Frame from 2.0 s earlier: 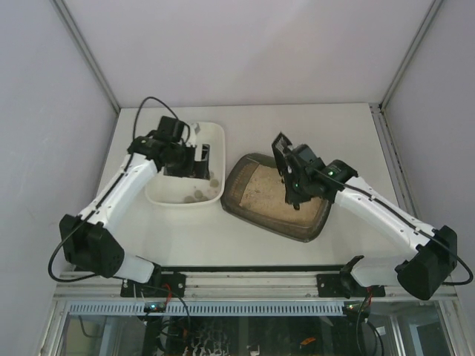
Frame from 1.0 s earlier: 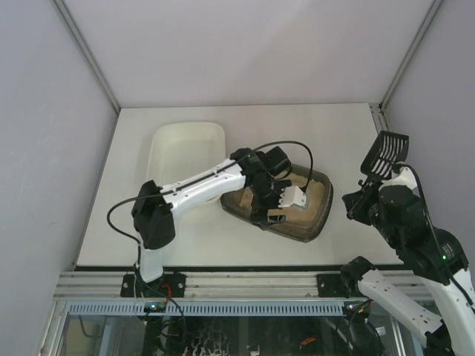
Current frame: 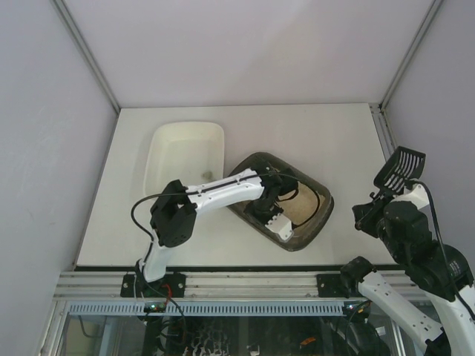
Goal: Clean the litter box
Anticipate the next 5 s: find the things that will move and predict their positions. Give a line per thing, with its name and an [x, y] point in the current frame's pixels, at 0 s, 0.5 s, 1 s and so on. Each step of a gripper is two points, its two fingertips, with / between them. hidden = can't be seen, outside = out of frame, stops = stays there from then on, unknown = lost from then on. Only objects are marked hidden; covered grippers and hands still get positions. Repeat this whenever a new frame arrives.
black slotted scoop: [392, 181] [387, 190] [376, 188] [348, 176] [309, 171] [283, 182] [278, 190] [276, 194] [270, 195] [260, 193] [261, 194]
small grey-green litter clump: hidden hidden hidden hidden hidden [258, 187] [258, 187] [258, 187] [257, 186] [251, 184] [248, 180]
robot's left gripper: [254, 219]/[251, 221] [248, 213]/[245, 214] [251, 206]/[247, 206] [283, 187]/[257, 195] [259, 154]/[252, 182] [248, 148]/[268, 157] [253, 156]/[271, 150] [251, 160]/[268, 155] [243, 169]/[261, 165] [241, 172]/[258, 168] [239, 172]/[257, 168]
robot's right gripper: [356, 207]/[358, 208] [353, 215]/[355, 216] [345, 213]/[347, 214] [323, 204]/[324, 205] [295, 203]/[296, 204] [277, 211]/[279, 211] [276, 217]/[278, 217] [276, 221]/[277, 221] [269, 219]/[271, 220] [253, 216]/[255, 217] [250, 219]/[251, 220]

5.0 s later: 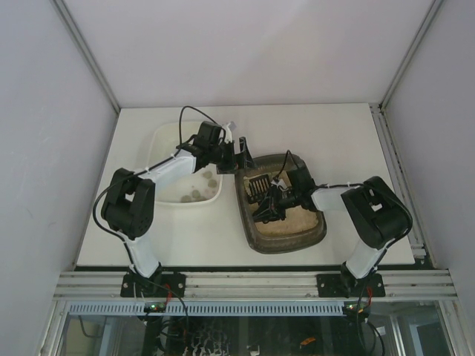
black slotted scoop: [261, 194] [264, 190] [275, 196] [291, 189] [290, 196] [281, 197] [274, 195] [271, 194] [270, 191] [268, 188] [272, 192]
small grey-green litter clump: [248, 180] [242, 177] [226, 190] [221, 196] stops
robot's left gripper: [239, 172]/[257, 168] [239, 172]/[257, 169] [239, 172]/[257, 169] [232, 171]/[251, 169] [239, 141]/[259, 141] [254, 156]/[271, 154] [256, 162]/[272, 160] [256, 163]/[271, 161] stops
robot's right gripper: [251, 219]/[251, 220] [254, 219]/[255, 220] [265, 227]/[266, 228] [283, 225]/[284, 225] [279, 228]/[281, 229] [265, 220]/[267, 221] [255, 211]/[256, 213] [253, 208]/[254, 210] [248, 202]/[248, 204] [245, 196]/[245, 198] [251, 206]/[251, 207]

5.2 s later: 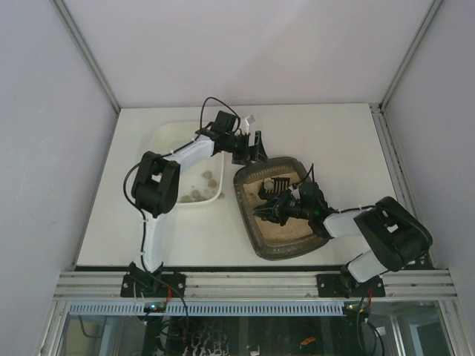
black slotted scoop: [275, 194] [285, 202] [287, 202] [288, 201] [295, 201] [294, 201] [295, 200] [298, 197] [293, 194] [264, 172] [210, 143]
round grey-green litter clump: [269, 184] [280, 192] [281, 190] [279, 193] [286, 191] [283, 197] [287, 197] [297, 195] [294, 193] [258, 172] [214, 139]
robot's left gripper: [254, 166]/[270, 163] [254, 166]/[269, 164] [251, 169]/[267, 167] [240, 162]/[258, 165] [227, 160]/[247, 164] [186, 154]/[210, 167] [177, 171]/[200, 184] [178, 172]/[200, 185] [177, 176]/[199, 186] [148, 170]/[169, 168] [135, 172]/[156, 166]
robot's right gripper: [253, 210]/[254, 211] [264, 220]/[264, 222] [269, 225]/[270, 226] [272, 230]/[273, 231] [277, 233]/[278, 233] [276, 231]/[277, 231] [273, 234]/[273, 234] [272, 230]/[272, 230] [271, 233]/[272, 233] [255, 197]/[255, 197] [189, 168]/[190, 168]

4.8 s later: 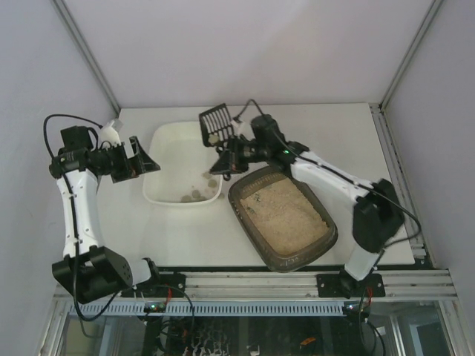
black slotted scoop: [219, 136] [190, 157] [190, 164] [193, 155] [229, 148] [259, 179] [296, 184] [306, 194] [300, 199] [295, 201] [294, 201]
round grey-green litter clump: [214, 139] hidden hidden [185, 174] [186, 174] [186, 174] [186, 174] [186, 174] hidden hidden hidden
robot's left gripper: [139, 174]/[159, 167] [134, 173]/[155, 167] [132, 175]/[154, 169] [131, 176]/[154, 170] [145, 181]/[166, 177] [162, 185]/[183, 183] [186, 177]/[206, 180] [227, 138]/[244, 146] [248, 162]/[263, 171] [242, 185]/[255, 192] [238, 197]/[246, 202]
robot's right gripper: [211, 172]/[212, 173] [200, 185]/[202, 184] [218, 180]/[219, 179] [216, 173]/[217, 171] [236, 163]/[237, 162] [295, 209]/[296, 208] [317, 214]/[319, 213] [311, 231]/[313, 230] [303, 236]/[305, 235] [297, 238]/[299, 237] [295, 238]/[296, 237]

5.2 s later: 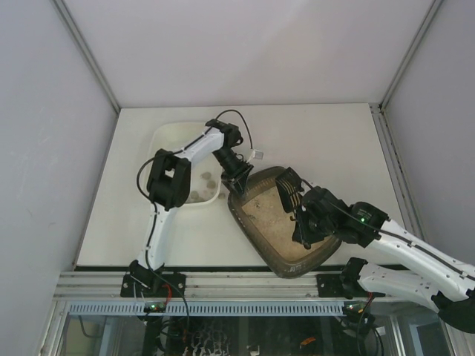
dark litter box with sand: [285, 221] [284, 217] [277, 207] [276, 206] [278, 207] [280, 210] [279, 210] [278, 210] [278, 210] [277, 209] [273, 208]
black slotted scoop: [294, 201] [294, 202] [298, 207] [303, 197] [295, 185] [290, 188] [291, 199] [292, 212] [294, 219] [292, 211] [277, 212]
robot's left gripper: [239, 199]/[243, 200] [240, 184]/[245, 187] [237, 165]/[243, 169] [239, 164]/[244, 168] [241, 164]/[246, 168] [243, 168]/[247, 172] [242, 167]/[246, 171] [242, 167]/[246, 171] [242, 167]/[246, 171] [242, 166]/[247, 170] [235, 166]/[240, 170]
robot's right gripper: [295, 237]/[297, 237] [296, 239]/[298, 238] [299, 247]/[301, 247] [302, 231]/[304, 231] [285, 222]/[287, 222] [287, 217]/[289, 217] [283, 243]/[285, 242] [283, 258]/[285, 258] [289, 257]/[291, 257] [288, 244]/[290, 245] [272, 248]/[274, 248]

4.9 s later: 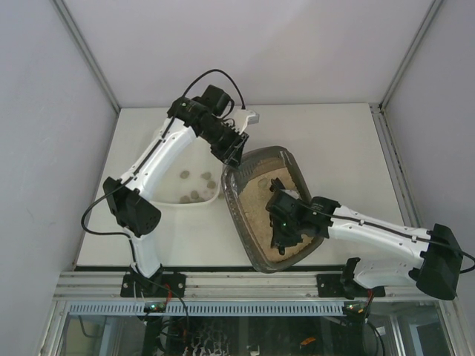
dark litter box with sand: [273, 208] [272, 209] [274, 209] [275, 210] [275, 210] [274, 210] [279, 212] [287, 215] stops
black slotted scoop: [278, 211] [278, 214] [284, 211] [289, 208] [283, 207] [269, 205] [277, 209] [288, 215] [291, 210] [294, 206] [301, 202]
sandy litter clump: [263, 183] hidden hidden hidden hidden [258, 199] [265, 205] [277, 208] [281, 202] [284, 196] [291, 194]
robot's left gripper: [236, 165]/[241, 170] [241, 166]/[245, 170] [241, 166]/[245, 170] [241, 166]/[245, 170] [240, 166]/[244, 170] [236, 167]/[240, 171] [243, 169]/[247, 173] [251, 169]/[255, 172] [242, 156]/[257, 166] [226, 139]/[244, 153] [195, 170]/[212, 189]
robot's right gripper: [274, 247]/[276, 247] [282, 262]/[284, 261] [299, 257]/[301, 257] [292, 244]/[294, 243] [281, 243]/[283, 243] [261, 242]/[263, 242] [271, 243]/[273, 243] [279, 248]/[281, 248] [279, 241]/[280, 241] [279, 235]/[279, 235] [281, 233]/[282, 233]

